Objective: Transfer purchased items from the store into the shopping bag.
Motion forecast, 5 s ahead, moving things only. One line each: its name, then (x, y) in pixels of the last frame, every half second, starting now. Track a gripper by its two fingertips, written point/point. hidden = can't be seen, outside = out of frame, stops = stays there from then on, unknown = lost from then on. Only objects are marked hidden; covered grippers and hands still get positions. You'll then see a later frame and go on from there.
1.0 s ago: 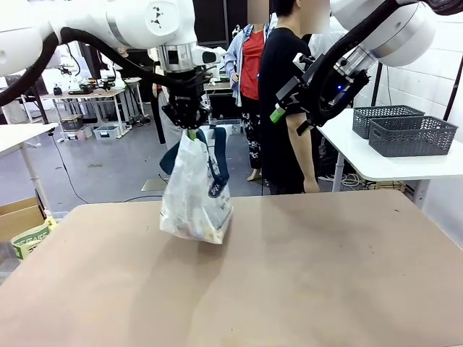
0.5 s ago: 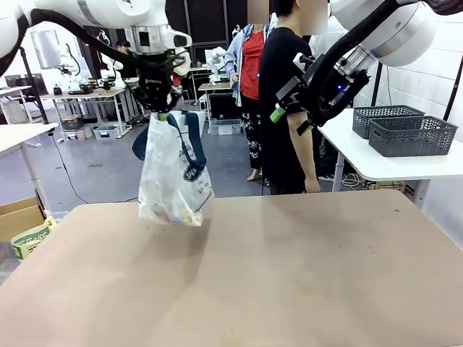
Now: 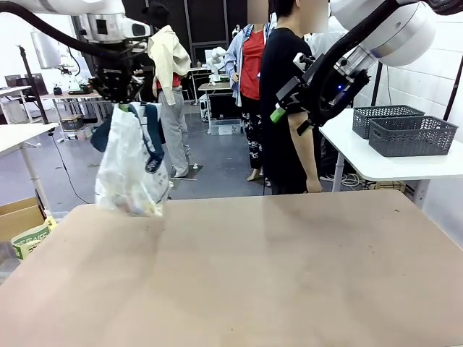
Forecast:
white shopping bag with dark handles: (133, 162) (103, 171) (84, 182) (81, 193) (77, 200) (77, 200) (77, 200) (76, 200) (73, 200) (70, 199) (68, 199)
robot's left gripper: (123, 117)/(122, 117) (87, 128)/(86, 128) (68, 143)/(67, 143) (60, 157)/(59, 157) (55, 171)/(54, 171) (55, 170)/(54, 170) (55, 170)/(54, 170) (60, 167)/(48, 167) (69, 161)/(44, 161) (73, 159)/(43, 159) (83, 146)/(62, 145)

